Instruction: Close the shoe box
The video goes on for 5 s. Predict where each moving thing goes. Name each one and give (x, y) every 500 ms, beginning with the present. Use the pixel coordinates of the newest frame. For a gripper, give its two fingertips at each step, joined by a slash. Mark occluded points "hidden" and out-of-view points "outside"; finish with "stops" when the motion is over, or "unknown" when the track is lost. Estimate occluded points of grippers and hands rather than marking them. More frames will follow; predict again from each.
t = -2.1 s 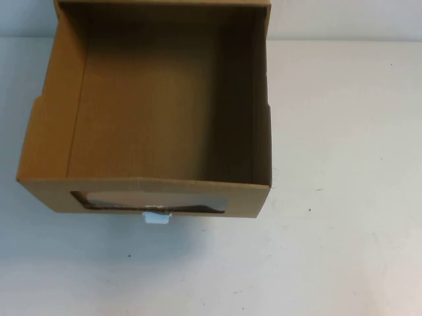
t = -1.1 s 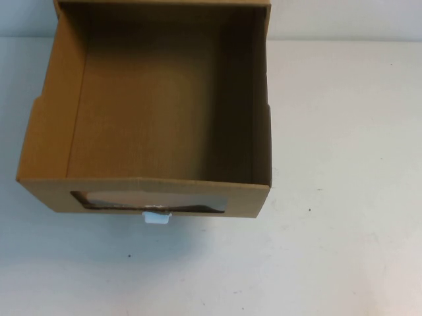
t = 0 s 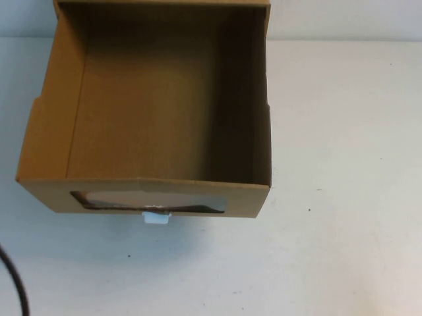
brown cardboard shoe box drawer: (153, 113) (153, 113) (153, 113) (153, 113) (153, 113) (153, 113) (153, 110) (153, 106) (153, 103) (158, 73) (161, 66)
black robot gripper: outside outside outside outside outside (404, 263)/(405, 251) (306, 242)/(305, 231) (209, 221)/(205, 210) (111, 200)/(105, 190) (117, 110)/(111, 99) (134, 81)/(128, 67)

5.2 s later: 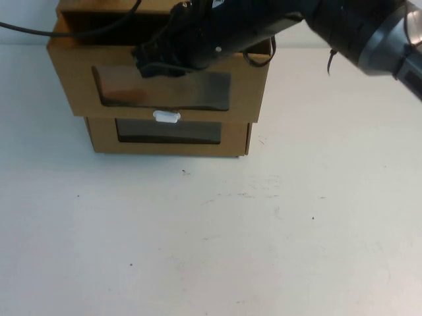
brown cardboard shoe box drawer: (162, 63) (162, 63) (164, 51) (165, 46) (165, 41) stops
black robot gripper: (141, 70)/(135, 55) (180, 66)/(175, 48) (174, 38)/(167, 24) (172, 28)/(167, 15) (170, 18)/(166, 7) (196, 11)/(191, 1) outside outside outside outside (421, 288)/(421, 284)

